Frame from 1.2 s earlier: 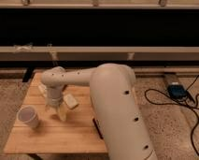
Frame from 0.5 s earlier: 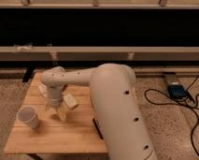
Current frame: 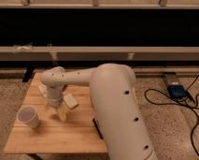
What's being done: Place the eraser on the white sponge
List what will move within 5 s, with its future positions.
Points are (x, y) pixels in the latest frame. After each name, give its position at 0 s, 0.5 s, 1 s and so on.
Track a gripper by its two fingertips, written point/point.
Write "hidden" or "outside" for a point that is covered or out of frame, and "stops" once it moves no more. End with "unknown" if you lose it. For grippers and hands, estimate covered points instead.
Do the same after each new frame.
robot's right gripper: (62, 123)/(45, 114) (62, 123)/(45, 114) (62, 123)/(45, 114) (62, 123)/(45, 114) (72, 115)/(52, 109) (91, 111)/(68, 109) (108, 111)/(86, 111) (111, 121)/(90, 122) (111, 124)/(90, 126) (112, 125)/(92, 126) (105, 127)/(98, 128)

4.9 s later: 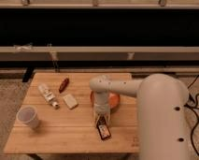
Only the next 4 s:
black and orange eraser: (103, 128) (95, 122) (87, 116) (80, 110) (76, 106) (73, 102) (71, 100) (70, 99) (69, 98)
robot's right gripper: (106, 127)/(97, 128) (99, 126)/(98, 127) (88, 119)/(87, 120) (76, 109)/(75, 109) (74, 101)/(73, 101) (71, 101)/(70, 101) (71, 99)/(65, 100) (76, 96)/(57, 100) (76, 96)/(57, 100)

